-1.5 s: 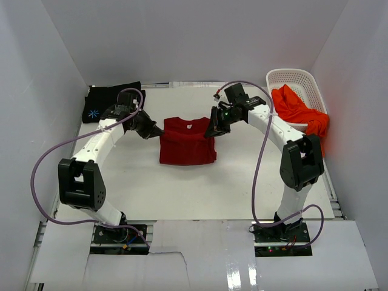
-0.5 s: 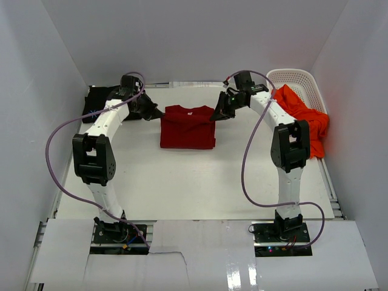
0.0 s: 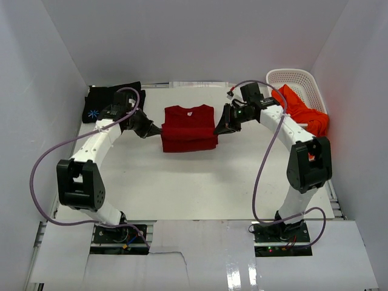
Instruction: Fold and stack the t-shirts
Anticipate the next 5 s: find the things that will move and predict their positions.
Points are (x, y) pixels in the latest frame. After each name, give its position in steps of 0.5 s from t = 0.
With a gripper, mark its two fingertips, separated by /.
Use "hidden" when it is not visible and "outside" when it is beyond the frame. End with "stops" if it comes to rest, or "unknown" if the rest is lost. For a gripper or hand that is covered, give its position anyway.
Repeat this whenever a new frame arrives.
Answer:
dark red t-shirt: (190, 129) (189, 140) (189, 151) (188, 157) (187, 153) (186, 150) (186, 147) (185, 142) (183, 139) stops
robot's left gripper: (161, 131)/(161, 131) (159, 166)/(159, 166) (158, 182)/(158, 182) (158, 174)/(158, 174) (158, 154)/(158, 154) (158, 132)/(158, 132) (163, 129)/(163, 129) (164, 122)/(164, 122) (161, 117)/(161, 117) (154, 123)/(162, 110) (161, 112)/(169, 102)
robot's right gripper: (214, 133)/(214, 133) (216, 172)/(216, 172) (218, 186)/(218, 186) (216, 182)/(216, 182) (212, 161)/(212, 161) (208, 137)/(208, 137) (209, 133)/(209, 133) (208, 124)/(208, 124) (203, 120)/(207, 122) (202, 112)/(207, 114) (201, 114)/(201, 114)

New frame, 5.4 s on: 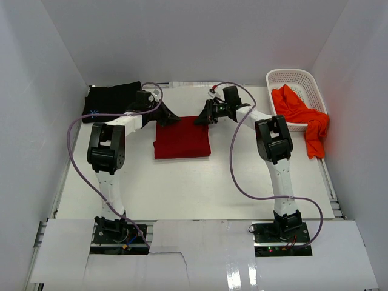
robot's left gripper: (181, 119)/(181, 119) (183, 124)/(183, 124) (188, 129)/(188, 129) (196, 132)/(196, 132) (200, 143)/(200, 143) (197, 158)/(197, 158) (201, 146)/(201, 146) (212, 145)/(212, 145) (212, 149)/(212, 149) (204, 129)/(204, 129) (153, 136)/(161, 133)
robot's right gripper: (193, 123)/(193, 123) (183, 123)/(183, 123) (183, 121)/(183, 121) (183, 121)/(183, 121) (183, 123)/(183, 123) (182, 124)/(182, 124) (182, 124)/(182, 124) (182, 124)/(182, 124) (183, 125)/(183, 125) (183, 125)/(183, 125) (186, 108)/(192, 110)

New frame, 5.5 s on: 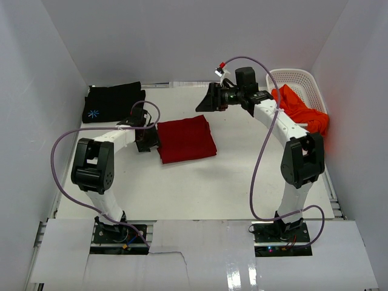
dark red t-shirt: (186, 140) (186, 140) (186, 140) (187, 139) (187, 138) (173, 120) (160, 110) (145, 100) (133, 94) (128, 89) (124, 84)
robot's left gripper: (150, 150)/(161, 146) (153, 143)/(163, 139) (156, 145)/(165, 141) (163, 140)/(165, 139) (166, 136)/(166, 136) (157, 110)/(157, 110) (149, 98)/(149, 98) (127, 92)/(127, 92) (121, 82)/(121, 82) (112, 76)/(112, 76) (115, 72)/(115, 72)
robot's right gripper: (196, 109)/(203, 109) (199, 119)/(206, 119) (200, 119)/(208, 119) (203, 120)/(210, 120) (204, 121)/(211, 120) (207, 127)/(215, 126) (209, 129)/(217, 128) (207, 134)/(215, 133) (201, 145)/(209, 143) (198, 150)/(206, 149) (196, 151)/(204, 150)

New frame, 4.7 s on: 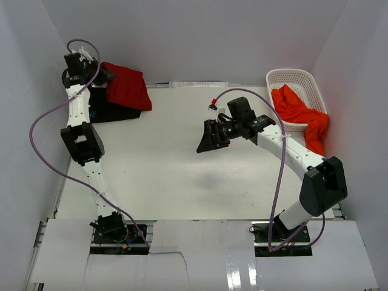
dark red t-shirt: (127, 87) (123, 82) (121, 80) (119, 84) (116, 90) (114, 95) (111, 97) (108, 100) stops
robot's left gripper: (114, 74)/(114, 74) (114, 67)/(114, 67) (113, 65)/(113, 65) (116, 66)/(116, 66) (110, 74)/(110, 74) (102, 85)/(102, 85) (85, 102)/(85, 102) (76, 101)/(88, 90) (94, 72)/(105, 67) (97, 101)/(97, 101) (93, 105)/(93, 105)
robot's right gripper: (197, 151)/(205, 149) (195, 152)/(203, 151) (194, 154)/(202, 152) (193, 154)/(202, 153) (193, 156)/(202, 155) (192, 159)/(201, 158) (190, 163)/(199, 162) (189, 164)/(197, 163) (188, 166)/(195, 165) stops

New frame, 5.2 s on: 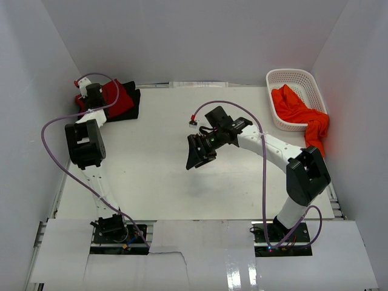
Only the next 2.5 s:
robot's left gripper: (90, 105)/(90, 105) (85, 102)/(85, 102) (85, 107)/(85, 107) (91, 86)/(91, 86) (79, 89)/(99, 78) (98, 124)/(117, 116)
robot's right gripper: (186, 168)/(194, 167) (185, 171)/(193, 170) (184, 172)/(193, 171) (184, 175)/(192, 173) (187, 166)/(196, 161) (201, 156)/(215, 147)

